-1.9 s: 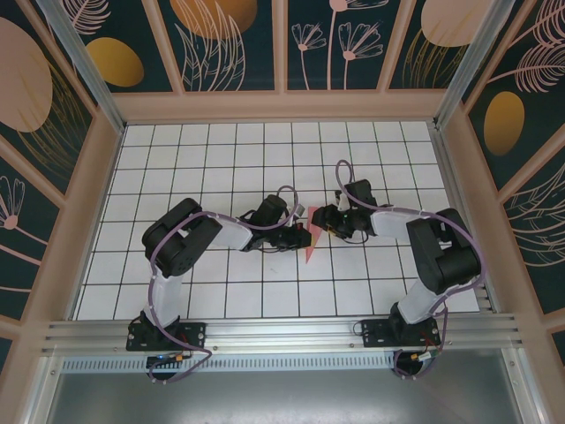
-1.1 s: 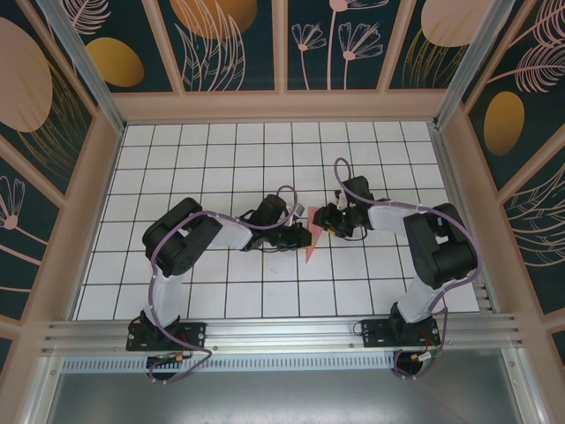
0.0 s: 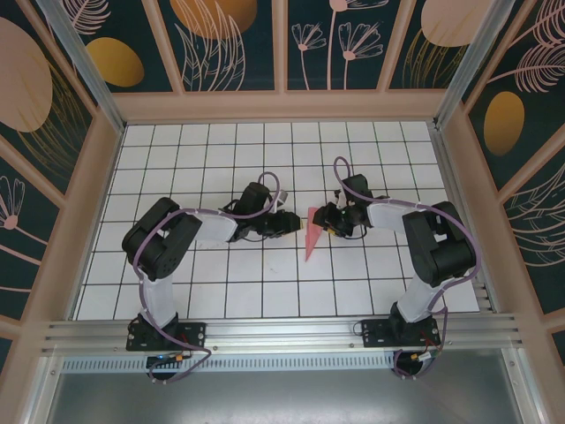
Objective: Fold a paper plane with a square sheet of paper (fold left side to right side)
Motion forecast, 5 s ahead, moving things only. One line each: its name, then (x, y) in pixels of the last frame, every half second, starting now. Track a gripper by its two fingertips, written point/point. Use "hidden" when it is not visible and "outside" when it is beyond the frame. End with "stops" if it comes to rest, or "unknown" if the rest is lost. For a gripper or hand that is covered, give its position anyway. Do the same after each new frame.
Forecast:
robot's left gripper: (297, 229)/(303, 227) (305, 221)/(310, 219) (308, 222)/(310, 221) stops
robot's right gripper: (314, 223)/(324, 229) (314, 223)/(324, 229) (314, 223)/(324, 229) (314, 223)/(325, 228) (321, 216)/(326, 219) (317, 220)/(322, 223) (318, 221)/(323, 223) (322, 215)/(328, 218) (315, 219)/(319, 220) (314, 236)/(318, 238) (307, 238)/(310, 240)

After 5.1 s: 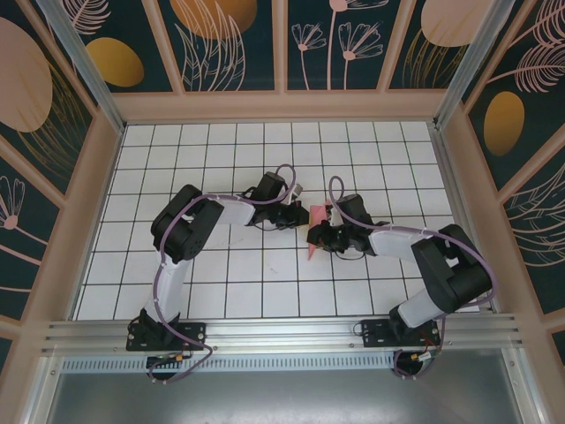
robot's right gripper: (307, 239)/(310, 241) (307, 242)/(310, 243) (308, 243)/(311, 245) (307, 241)/(311, 243) (306, 248)/(310, 250) (302, 250)/(306, 252) (300, 251)/(304, 253) (303, 239)/(307, 242) (311, 208)/(315, 210) (313, 215)/(318, 217) (313, 217)/(317, 219)

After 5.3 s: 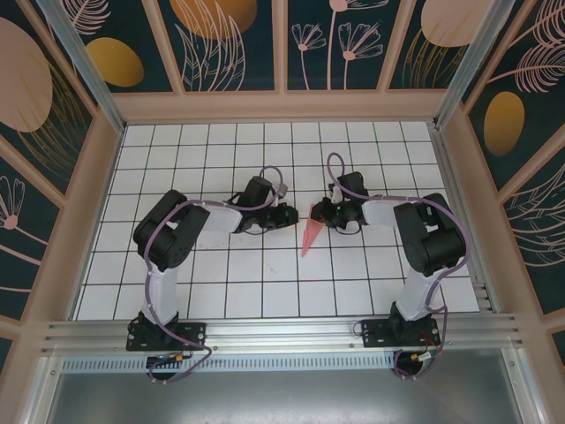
robot's left gripper: (295, 220)/(299, 219) (299, 238)/(303, 238) (317, 239)/(321, 239) (310, 242)/(314, 243) (311, 243)/(312, 243) (310, 243)/(311, 243) (309, 243)/(310, 242) (309, 242)/(309, 242) (309, 242)/(309, 242) (309, 242)/(309, 242) (305, 244)/(305, 244)
robot's right gripper: (312, 217)/(316, 219) (312, 216)/(316, 218) (312, 216)/(316, 218) (312, 216)/(316, 218) (321, 207)/(323, 208) (311, 224)/(313, 225) (307, 224)/(309, 225) (316, 214)/(317, 215) (330, 201)/(332, 202) (325, 196)/(327, 197) (308, 217)/(311, 218)

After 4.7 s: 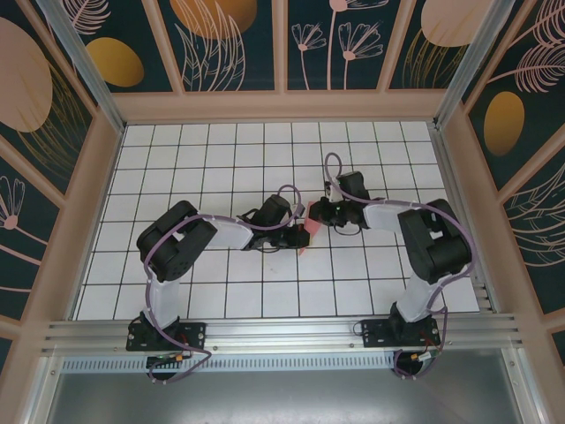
pink paper sheet: (315, 220) (313, 221) (313, 221) (313, 219) (318, 212) (318, 212) (304, 211) (299, 212) (301, 216) stops
robot's left gripper: (308, 242)/(309, 242) (301, 249)/(302, 249) (299, 253)/(300, 253) (296, 262)/(297, 262) (281, 246)/(286, 246) (253, 206)/(272, 206) (244, 198)/(265, 197) (238, 199)/(261, 197) (232, 199)/(258, 197) (228, 200)/(257, 199) (228, 200)/(257, 198)
robot's right gripper: (309, 214)/(311, 215) (309, 217)/(310, 218) (308, 217)/(310, 218) (309, 214)/(311, 215) (318, 180)/(328, 184) (317, 216)/(332, 222) (318, 222)/(318, 222) (305, 219)/(309, 221) (300, 210)/(313, 211) (296, 225)/(311, 225) (298, 223)/(310, 223)

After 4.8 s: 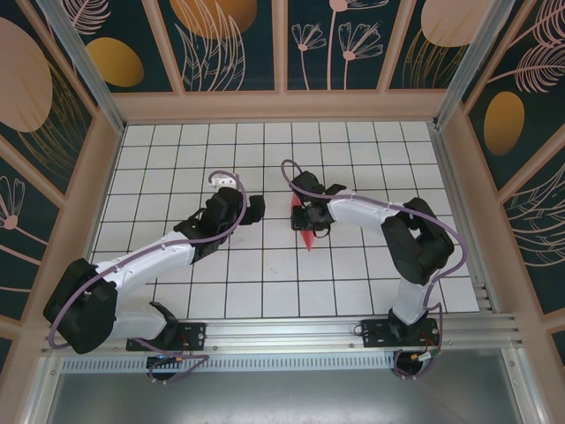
pink paper sheet: (304, 216) (304, 216) (305, 216) (309, 214) (311, 212) (312, 211) (312, 211) (310, 206) (302, 194) (289, 185) (277, 179)
robot's left gripper: (228, 200)/(257, 198) (227, 200)/(257, 198) (227, 201)/(257, 198) (227, 201)/(258, 199) (228, 202)/(258, 200) (228, 202)/(258, 200) (228, 203)/(259, 201) (228, 203)/(259, 202) (223, 200)/(254, 199) (214, 202)/(246, 201) (214, 204)/(246, 203)
robot's right gripper: (298, 224)/(309, 224) (298, 221)/(310, 221) (301, 224)/(311, 224) (306, 222)/(314, 222) (310, 214)/(320, 214) (314, 228)/(324, 227) (313, 230)/(322, 229) (313, 228)/(318, 228) (301, 199)/(301, 199) (283, 191)/(284, 191) (281, 194)/(285, 194)

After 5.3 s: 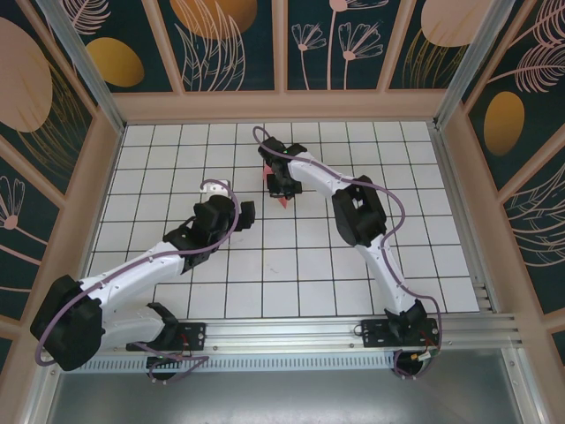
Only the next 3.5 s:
pink paper sheet: (275, 179) (282, 188) stops
robot's left gripper: (215, 204)/(246, 204) (215, 204)/(246, 204) (215, 204)/(246, 204) (214, 205)/(246, 205) (199, 196)/(230, 190) (160, 187)/(189, 173) (142, 205)/(173, 193) (142, 202)/(173, 193)
robot's right gripper: (281, 196)/(285, 195) (286, 204)/(288, 204) (286, 205)/(291, 205) (283, 202)/(292, 202) (287, 178)/(308, 177) (368, 185)/(399, 193) (390, 195)/(420, 204) (383, 193)/(412, 199)

